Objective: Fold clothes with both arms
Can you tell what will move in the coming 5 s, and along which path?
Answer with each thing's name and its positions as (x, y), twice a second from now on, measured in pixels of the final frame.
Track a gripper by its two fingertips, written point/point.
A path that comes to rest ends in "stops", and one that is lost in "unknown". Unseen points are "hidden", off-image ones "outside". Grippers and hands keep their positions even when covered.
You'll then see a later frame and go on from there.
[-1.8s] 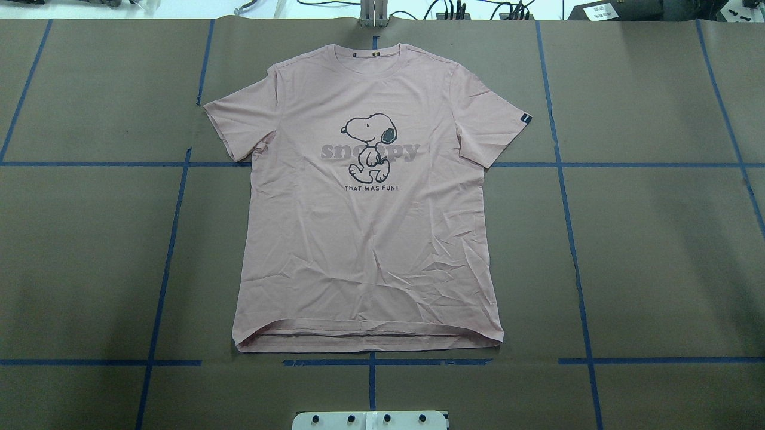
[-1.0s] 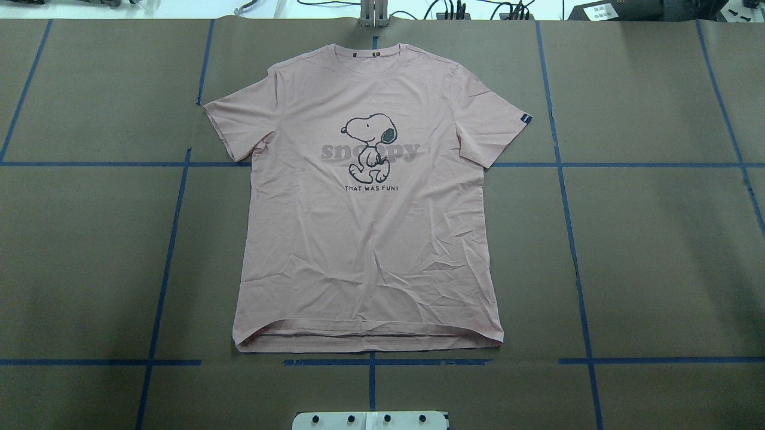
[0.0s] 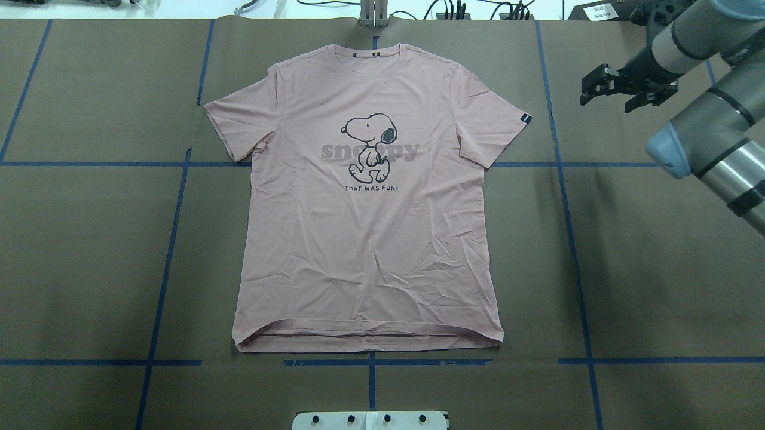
robot's left gripper: outside outside outside outside outside outside outside outside outside outside/(33, 113) (123, 91)/(163, 94)
robot's right gripper: (580, 104)/(621, 110) (526, 104)/(559, 114) (519, 113)/(546, 121) (517, 116)/(536, 121) (521, 117)/(528, 119) (494, 109)/(494, 109) (446, 104)/(446, 104) (435, 97)/(437, 98) (420, 92)/(448, 103) (442, 110)/(481, 126) (471, 129)/(511, 145)

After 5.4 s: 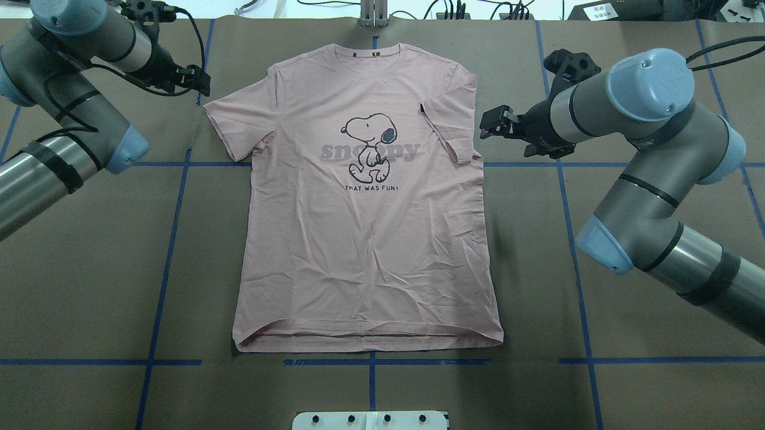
robot's left gripper: (176, 92)/(210, 94) (200, 103)/(222, 106) (202, 106)/(217, 108) (220, 97)/(220, 97) (280, 89)/(280, 89) (303, 90)/(303, 90) (306, 88)/(308, 88) (284, 104)/(311, 99) (273, 115)/(306, 109) stops
robot's right gripper: (483, 136)/(523, 152) (484, 137)/(524, 154) (483, 138)/(523, 154) (483, 138)/(523, 154) (483, 138)/(523, 154) (483, 140)/(523, 156) (477, 148)/(517, 164) (443, 205)/(482, 228) (451, 296)/(486, 322) (488, 318)/(516, 342) (489, 329)/(516, 351)

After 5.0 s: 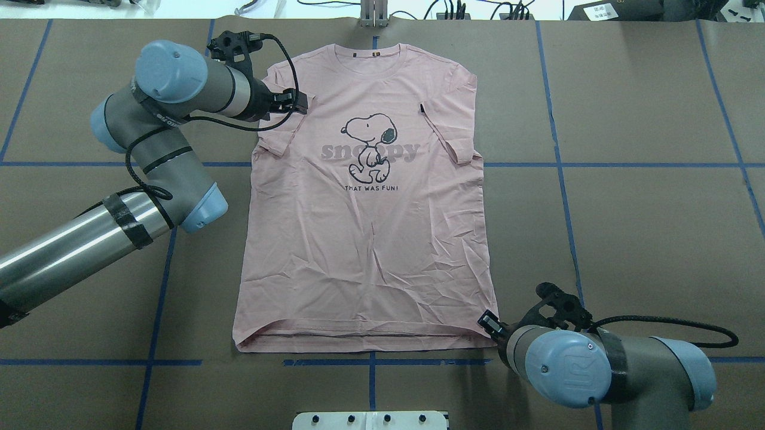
robot's left gripper: (271, 116)/(305, 111) (271, 116)/(305, 111) (276, 132)/(309, 122) (269, 245)/(306, 229) (235, 313)/(272, 294) (223, 329)/(256, 310) (227, 340)/(257, 323) (244, 333)/(246, 332) (245, 337)/(246, 337) (238, 354)/(249, 346) (246, 356)/(270, 340)
robot's right gripper: (489, 328)/(516, 351) (491, 338)/(496, 342) (490, 338)/(490, 338) (498, 339)/(498, 340) (505, 341)/(505, 341) (504, 340)/(505, 340) (504, 340)/(504, 340) (504, 340)/(504, 341) (506, 341)/(506, 341) (512, 343)/(512, 343) (512, 343)/(512, 343)

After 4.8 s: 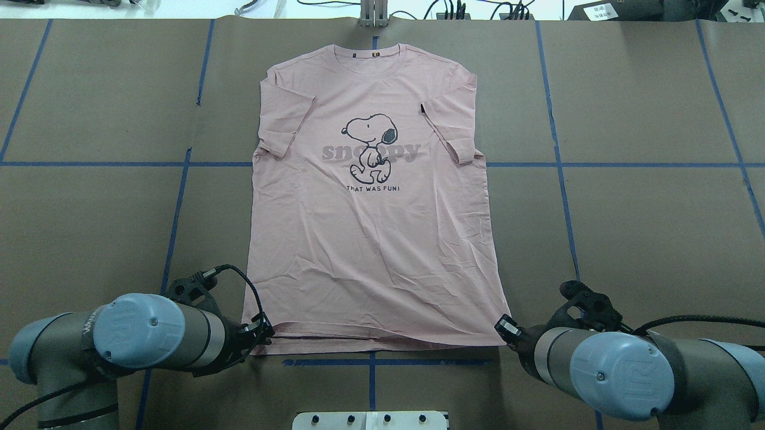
pink Snoopy T-shirt: (372, 204) (372, 204) (372, 205) (375, 220) (376, 216) (373, 183) (373, 162) (374, 152) stops
robot's left gripper: (244, 357)/(268, 341) (247, 354)/(267, 341) (248, 342)/(248, 342) (244, 364)/(244, 363) (238, 336)/(239, 335) (250, 207)/(251, 207) (251, 133)/(251, 133) (260, 109)/(260, 109) (251, 99)/(253, 98) (244, 92)/(260, 85) (225, 92)/(242, 84)
robot's right gripper: (512, 343)/(512, 343) (512, 343)/(512, 343) (512, 343)/(512, 343) (515, 359)/(515, 359) (526, 329)/(526, 329) (498, 203)/(498, 203) (488, 124)/(488, 125) (478, 100)/(478, 100) (477, 98)/(477, 98) (467, 88)/(482, 100) (470, 109)/(490, 124)

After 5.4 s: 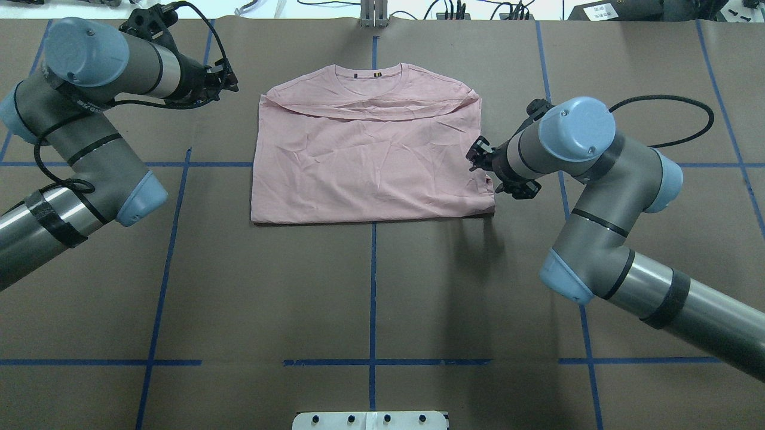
pink Snoopy T-shirt: (371, 148) (371, 148) (371, 148) (371, 148) (375, 159) (412, 213) (427, 251) (433, 264) stops
robot's left gripper: (219, 96)/(236, 88) (217, 97)/(235, 88) (217, 98)/(234, 89) (216, 98)/(234, 89) (218, 97)/(236, 89) (226, 98)/(244, 88) (275, 154)/(293, 141) (280, 236)/(306, 221) (280, 261)/(307, 246) (282, 278)/(308, 264) (281, 280)/(304, 267)
robot's right gripper: (473, 170)/(496, 189) (471, 183)/(494, 203) (475, 188)/(498, 207) (478, 195)/(496, 211) (489, 228)/(490, 229) (512, 315)/(513, 315) (526, 378)/(530, 381) (526, 286)/(564, 316) (531, 258)/(570, 292) stops

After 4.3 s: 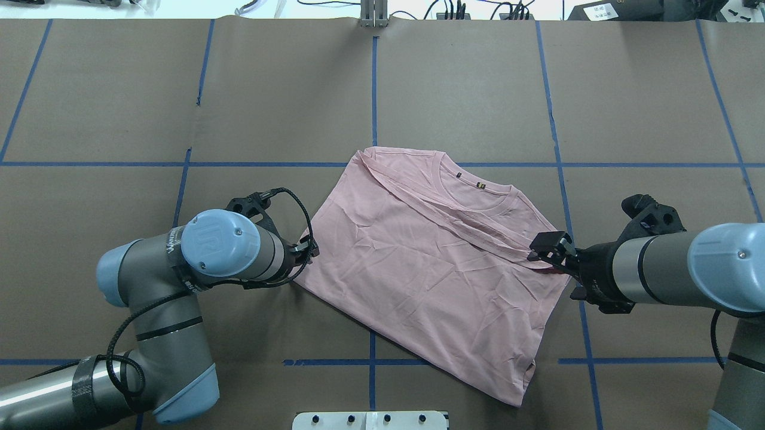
pink Snoopy T-shirt: (433, 264) (433, 264) (433, 264) (425, 259) (407, 245) (378, 214) (364, 190) stops
robot's left gripper: (282, 274)/(309, 260) (281, 280)/(306, 266) (281, 280)/(303, 268) (284, 260)/(284, 260) (268, 183)/(269, 183) (294, 101)/(295, 101) (287, 76)/(298, 72) (250, 111)/(272, 102) (244, 121)/(266, 111) stops
robot's right gripper: (531, 257)/(570, 292) (530, 257)/(569, 291) (530, 257)/(570, 291) (530, 257)/(569, 291) (528, 256)/(568, 291) (527, 252)/(566, 287) (518, 246)/(556, 281) (435, 254)/(478, 281) (394, 283)/(442, 281) (377, 281)/(422, 270) (394, 281)/(436, 268)

